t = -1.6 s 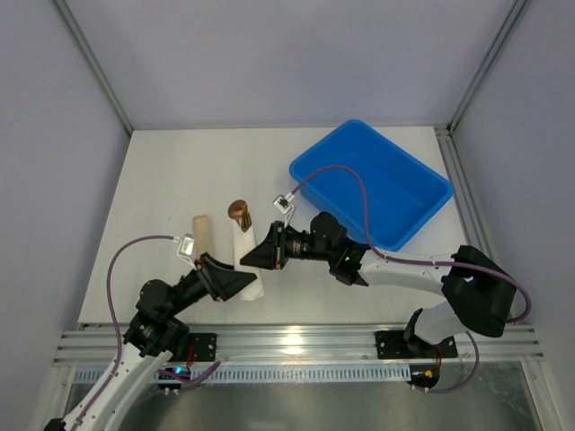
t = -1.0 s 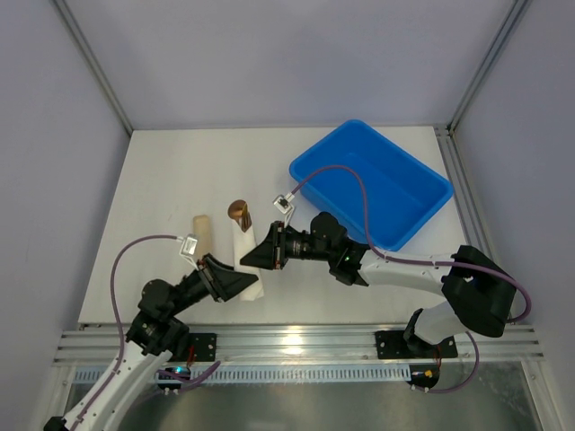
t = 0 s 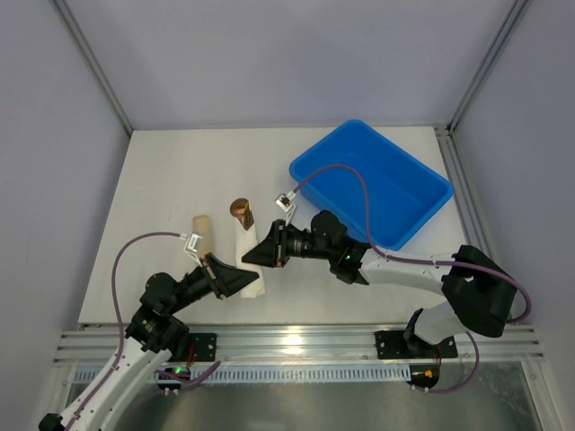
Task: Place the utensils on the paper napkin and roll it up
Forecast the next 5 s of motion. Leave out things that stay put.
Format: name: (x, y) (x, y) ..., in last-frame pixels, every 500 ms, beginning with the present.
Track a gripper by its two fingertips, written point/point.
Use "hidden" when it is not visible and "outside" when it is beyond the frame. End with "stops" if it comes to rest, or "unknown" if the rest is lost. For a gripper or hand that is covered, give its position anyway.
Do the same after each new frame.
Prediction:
napkin roll with copper utensils: (248, 248) (250, 246) (254, 213) (288, 175) (326, 156) (343, 156) (372, 164) (373, 177) (354, 170) (327, 143) (316, 148)
robot's left gripper: (257, 273)/(258, 273) (257, 273)/(258, 273) (258, 240)/(260, 241) (291, 195)/(293, 195) (343, 169)/(347, 168) (356, 164)/(358, 162) (390, 176)/(392, 173) (392, 186)/(394, 184) (378, 189)/(381, 188) (322, 162)/(325, 161) (299, 188)/(301, 188)
robot's right gripper: (243, 259)/(244, 258) (248, 262)/(260, 251) (323, 250)/(346, 244) (375, 230)/(408, 232) (398, 226)/(431, 241) (425, 207)/(451, 228) (447, 198)/(471, 221) (451, 202)/(477, 223) (396, 203)/(428, 211) (359, 181)/(375, 184) (309, 168)/(323, 171)

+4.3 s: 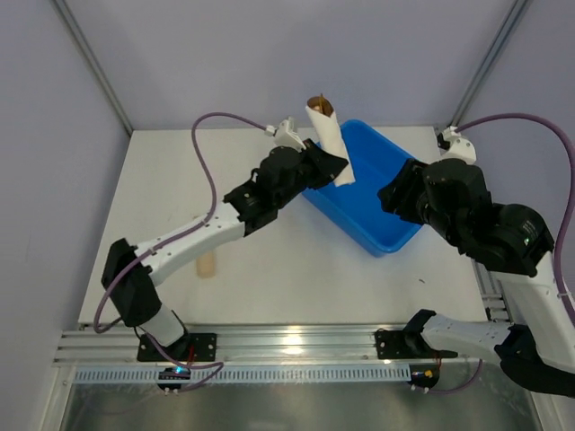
napkin roll with copper utensils: (331, 141) (320, 146) (309, 152) (300, 156) (301, 155) (302, 153) (303, 150) (301, 150) (300, 150) (299, 149) (296, 144)
robot's left gripper: (344, 163)/(347, 162) (312, 188)/(314, 188) (297, 183)/(299, 183) (303, 183)/(305, 183) (304, 182)/(305, 181) (306, 181)/(307, 180) (306, 179)/(307, 179) (303, 177)/(304, 177) (303, 177)/(304, 177) (302, 177)/(303, 177) (300, 173)/(301, 172)
robot's right gripper: (379, 191)/(399, 197) (320, 166)/(337, 168) (299, 172)/(308, 174) (297, 168)/(302, 170) (297, 166)/(300, 168) (295, 164)/(297, 166) (295, 161)/(295, 162) (296, 164)/(298, 167) (302, 168)/(304, 169) (301, 167)/(302, 168) (298, 161)/(298, 161)

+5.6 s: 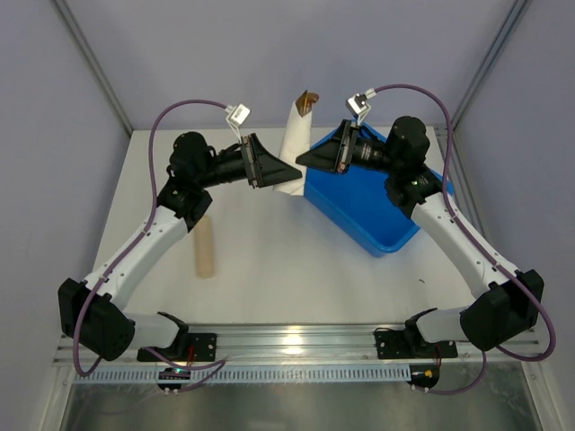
napkin roll with copper utensils: (296, 144) (296, 144) (299, 153) (327, 157) (355, 160) (360, 177) (353, 190) (344, 199) (338, 206) (335, 203) (333, 200)
robot's left gripper: (300, 174)/(302, 174) (299, 174)/(302, 174) (278, 172)/(286, 173) (233, 186)/(251, 185) (217, 201)/(237, 201) (211, 207)/(233, 212) (214, 213)/(235, 217) (215, 215)/(235, 218) (214, 214)/(234, 215) (216, 211)/(236, 212) (221, 209)/(240, 208)
robot's right gripper: (298, 159)/(298, 160) (298, 160)/(298, 161) (299, 168)/(299, 169) (330, 164)/(332, 165) (357, 171)/(359, 171) (366, 187)/(368, 186) (358, 198)/(360, 198) (347, 216)/(349, 216) (340, 218)/(342, 218) (340, 215)/(342, 215) (338, 212)/(340, 212)

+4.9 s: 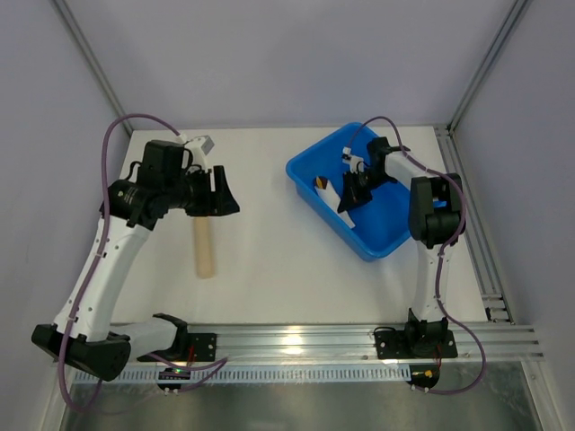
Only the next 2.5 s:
robot's right gripper: (339, 213)/(340, 213) (336, 209)/(338, 209) (333, 205)/(341, 206) (334, 200)/(345, 201) (336, 197)/(348, 198) (344, 166)/(369, 171)

